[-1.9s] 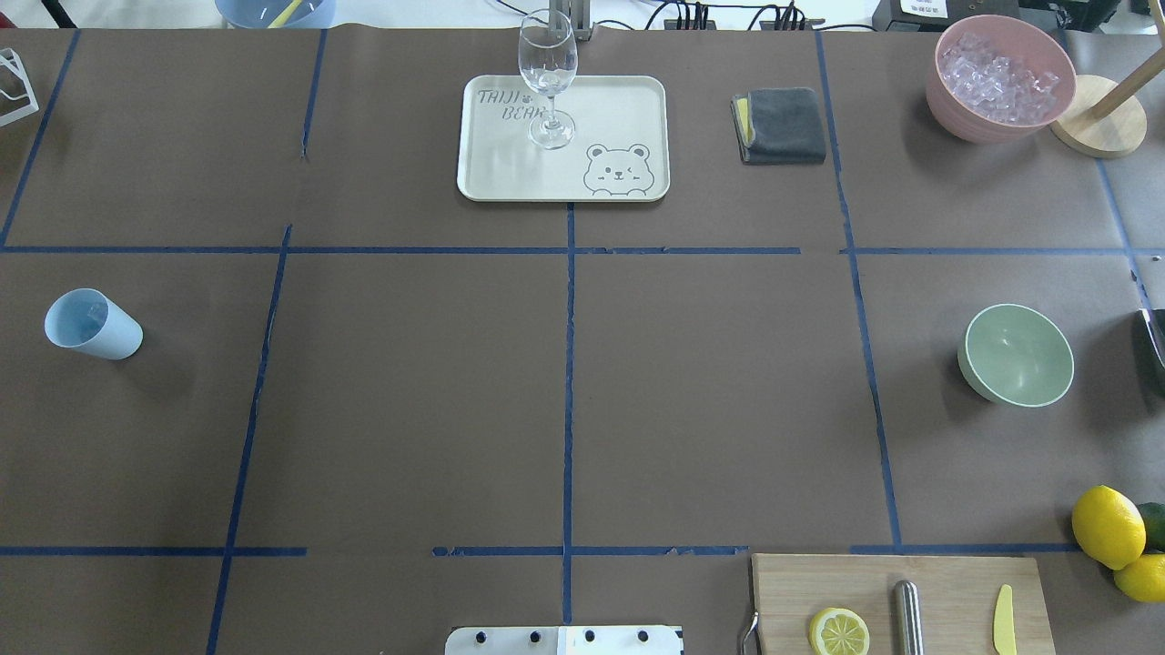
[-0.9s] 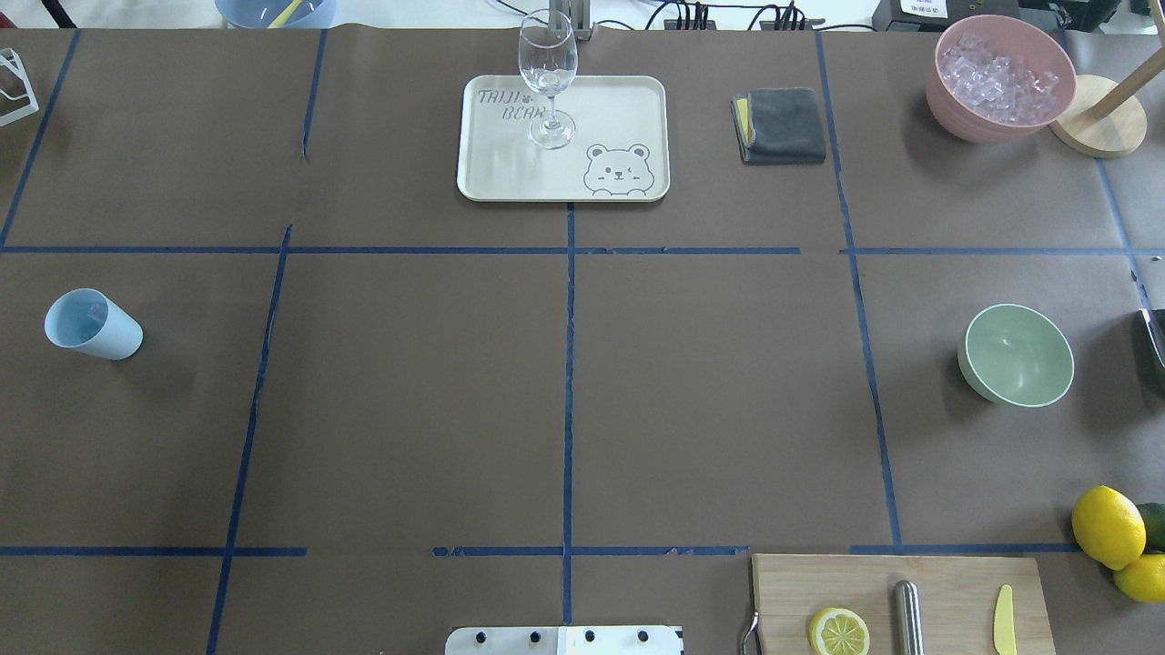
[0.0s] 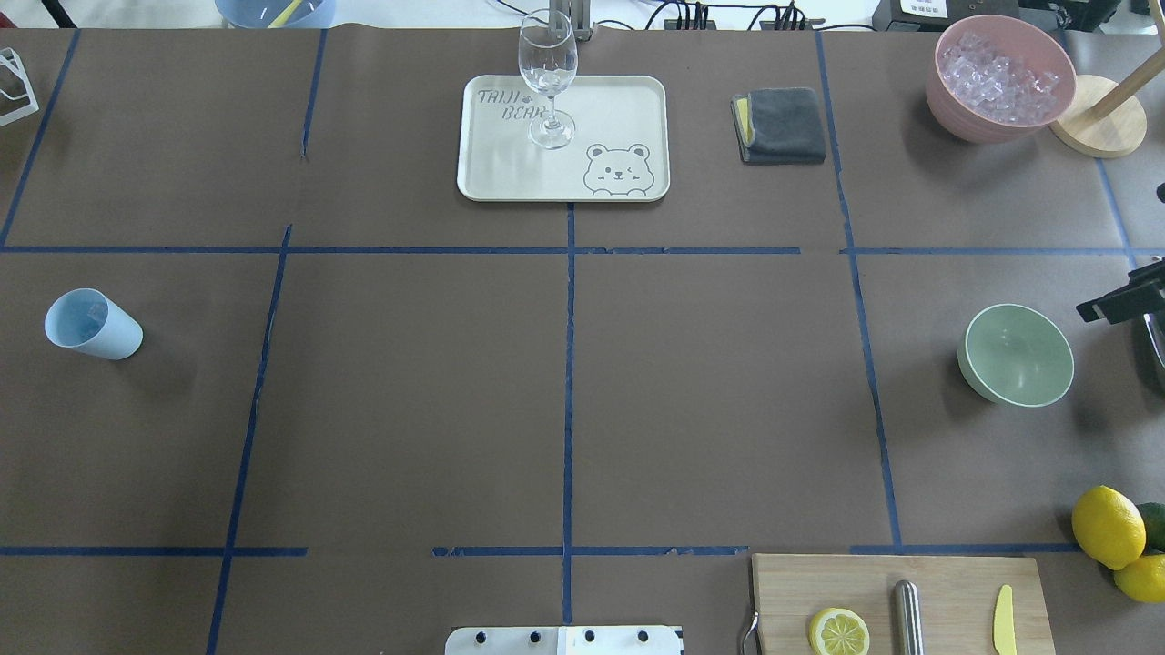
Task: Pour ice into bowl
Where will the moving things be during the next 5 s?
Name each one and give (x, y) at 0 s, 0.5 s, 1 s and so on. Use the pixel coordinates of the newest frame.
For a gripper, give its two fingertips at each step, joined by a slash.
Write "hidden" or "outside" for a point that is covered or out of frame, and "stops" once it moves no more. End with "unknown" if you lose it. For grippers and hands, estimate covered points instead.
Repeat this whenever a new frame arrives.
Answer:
green bowl: (1016, 355) (1015, 355) (1013, 354) (980, 336) (854, 303) (623, 298) (515, 311) (472, 324) (429, 338) (415, 342) (415, 342)
robot's right gripper: (1092, 314)/(1141, 283) (1043, 339)/(1092, 312) (1042, 342)/(1070, 326) (1042, 327)/(1045, 326) (902, 284)/(905, 283) (680, 289)/(684, 289) (527, 311)/(531, 311) (472, 337)/(477, 337) (463, 326)/(493, 326) (540, 241)/(609, 238) (759, 166)/(823, 146)

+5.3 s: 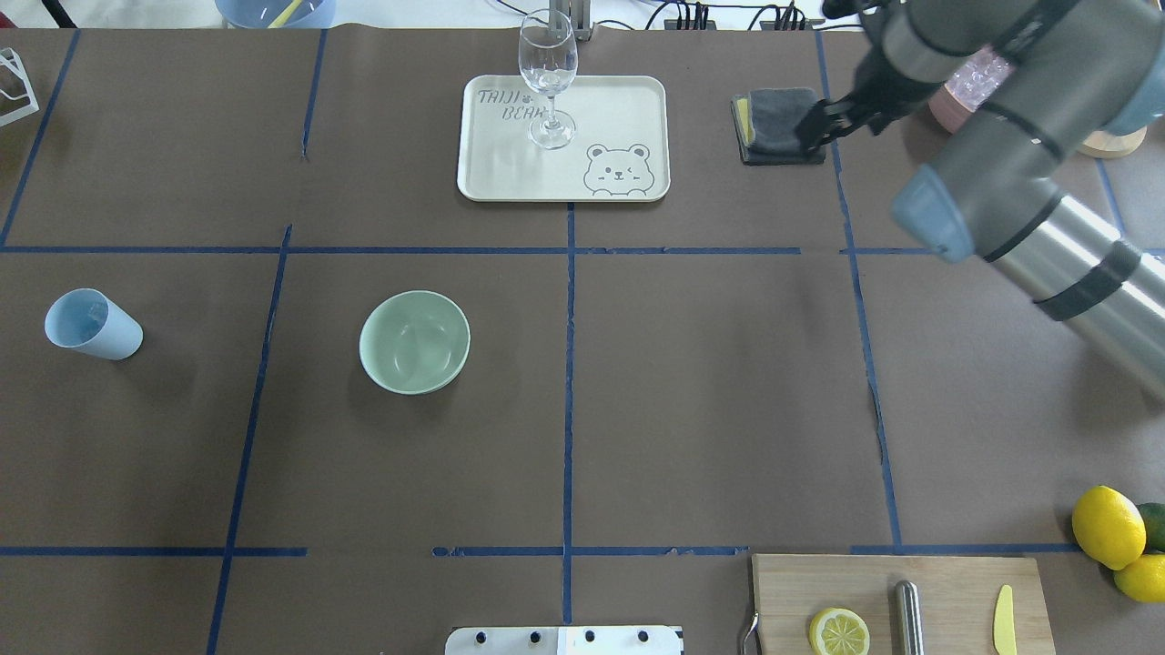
robot's left gripper: outside outside outside outside outside outside/(49, 322) (2, 327)/(71, 339) (35, 324)/(103, 334) (71, 322)/(137, 332) (66, 319)/(133, 328) (66, 312)/(133, 319)
robot's right gripper: (927, 135)/(987, 107) outside outside outside outside outside outside outside outside stops

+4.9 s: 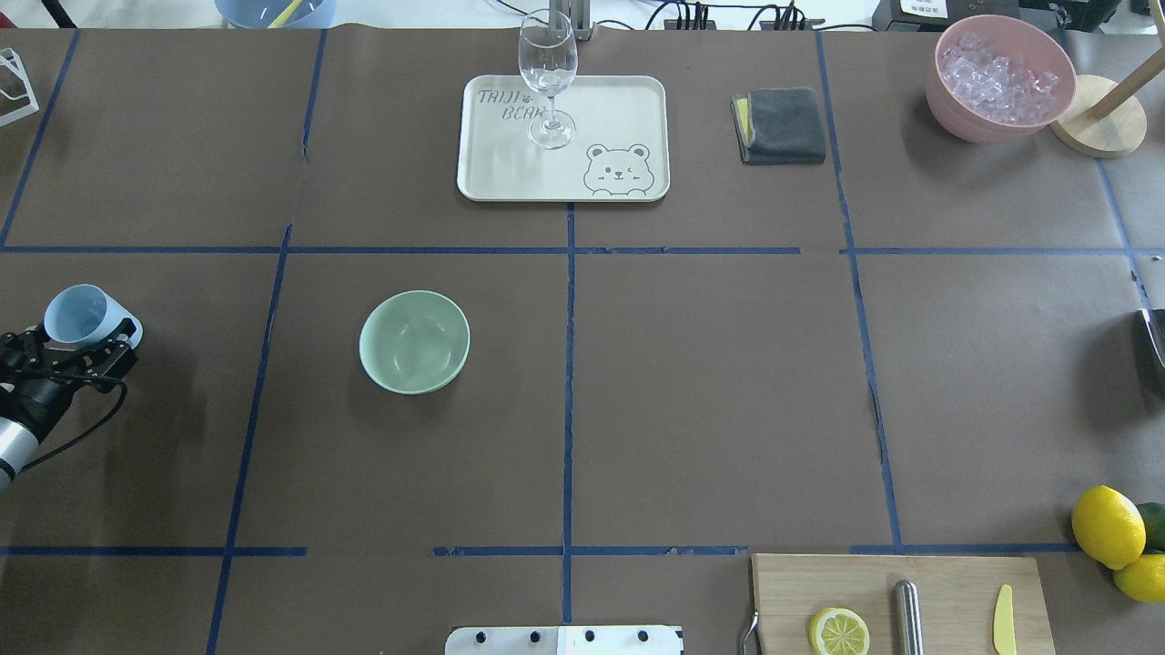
light blue cup: (93, 320) (94, 314) (101, 308) (128, 290) (156, 271) (203, 260) (291, 250) (338, 279) (351, 301) (348, 299) (343, 295)
clear ice cubes: hidden hidden hidden hidden (167, 277) (205, 269) (289, 255) (336, 282) (349, 304) hidden hidden
robot's left gripper: (62, 315)/(130, 322) (80, 307)/(144, 313) (86, 307)/(138, 312) (104, 281)/(153, 294) (144, 255)/(193, 278) (204, 232)/(252, 261) (284, 218)/(324, 252) (326, 260)/(354, 296) (339, 268)/(354, 305) (346, 267)/(349, 302) (351, 267)/(344, 299)

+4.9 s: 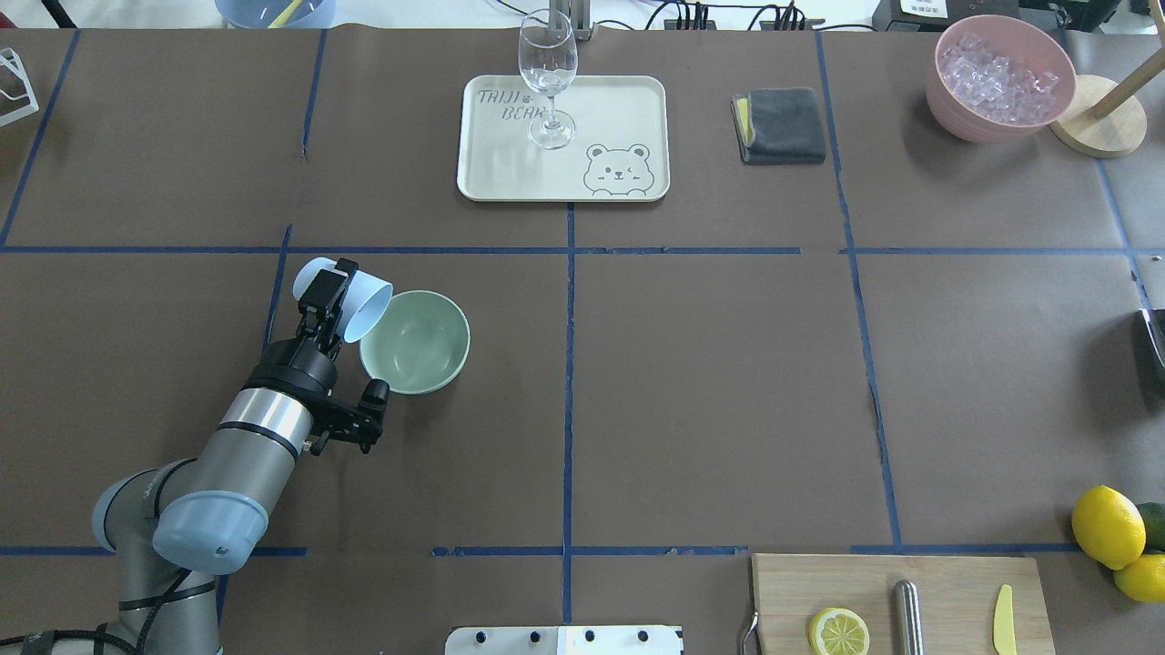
light blue cup: (344, 297) (339, 292) (339, 291) (340, 285) (340, 282) (342, 287) (332, 284) (313, 281) (264, 287) (95, 290) (66, 297)
robot's left gripper: (349, 267)/(345, 300) (354, 265)/(337, 292) (353, 264)/(335, 290) (354, 259)/(338, 286) (332, 245)/(348, 280) (328, 257)/(375, 292) (325, 267)/(378, 288) (305, 268)/(358, 285) (217, 278)/(267, 290) (89, 285)/(139, 290) (55, 291)/(106, 292)

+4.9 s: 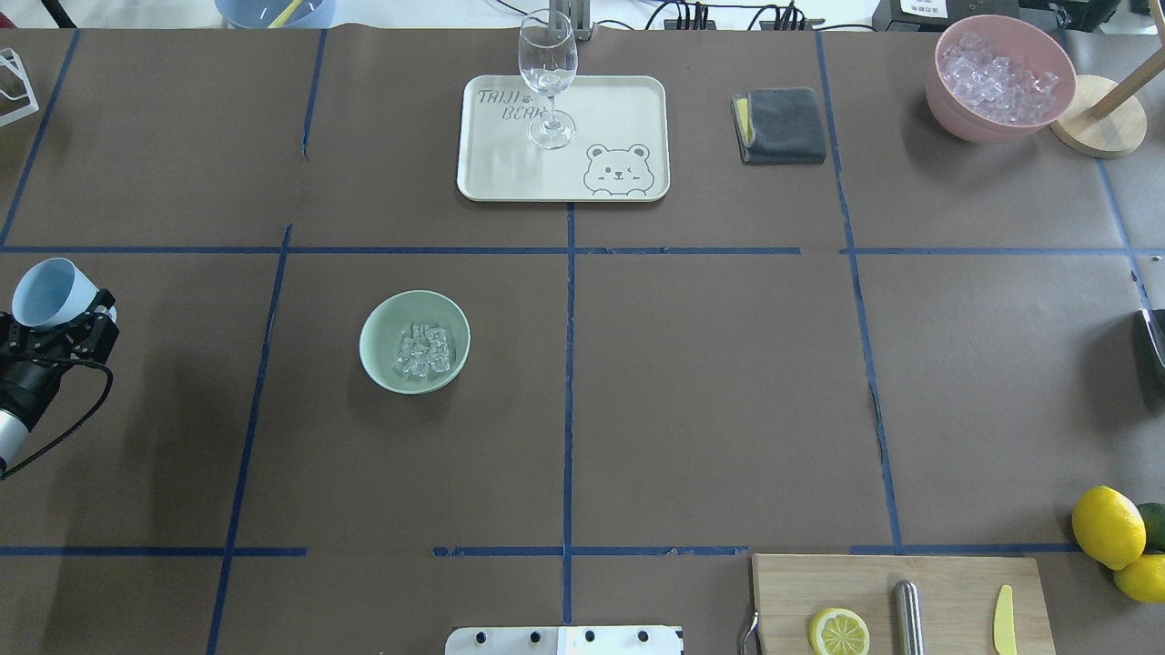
light blue cup: (62, 297) (78, 299) (88, 301) (98, 313) stops
robot's left gripper: (56, 291)/(106, 294) (71, 293)/(121, 294) (79, 295)/(128, 297) (64, 298)/(134, 300) (51, 288)/(122, 293) (18, 246)/(93, 261) outside outside outside outside outside
robot's right gripper: outside outside outside outside outside outside outside outside outside outside (1055, 213)/(1111, 191)

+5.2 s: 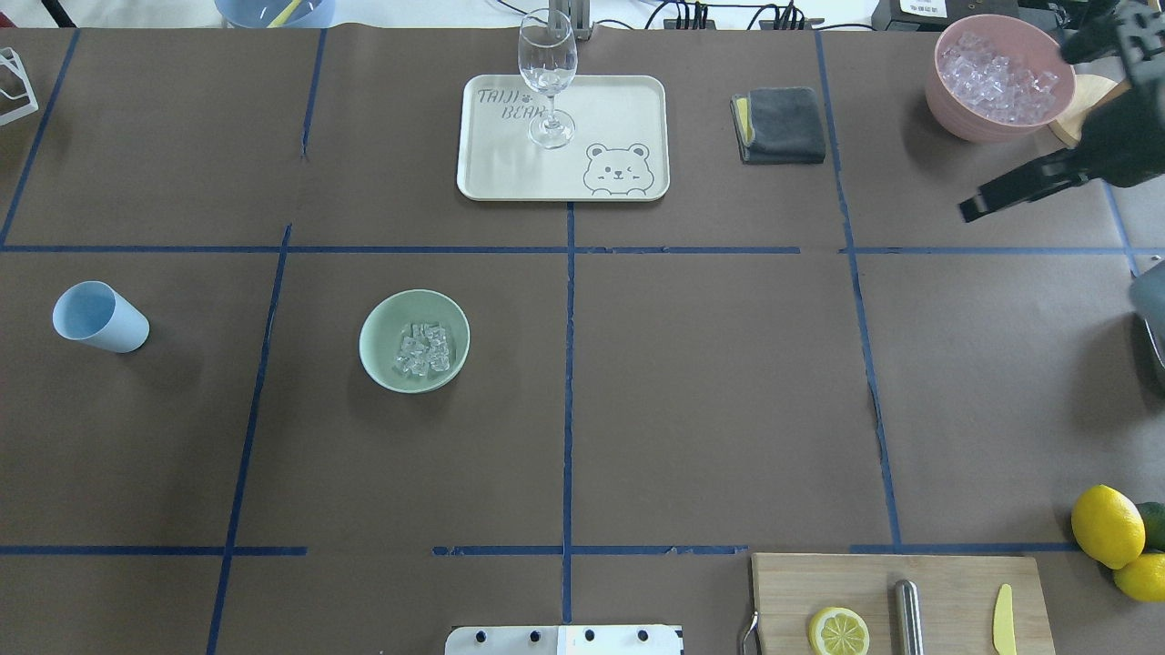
green bowl: (415, 342) (415, 342) (415, 342) (415, 342) (414, 338) (419, 312) (477, 257) (657, 232) (860, 254) (949, 309) (975, 333)
clear ice cubes: (422, 351) (422, 351) (422, 351) (422, 351) (422, 348) (425, 323) (477, 271) (646, 245) (840, 267) (929, 321) (955, 342)
robot's right gripper: (957, 215)/(1016, 197) (668, 265)/(737, 257) (480, 288)/(551, 288) (442, 324)/(507, 322) (464, 331)/(490, 330) (469, 316)/(472, 316) (528, 253)/(532, 253) (724, 207)/(727, 207) (906, 239)/(909, 238) (1004, 306)/(1007, 305) (1015, 322)/(1030, 316)

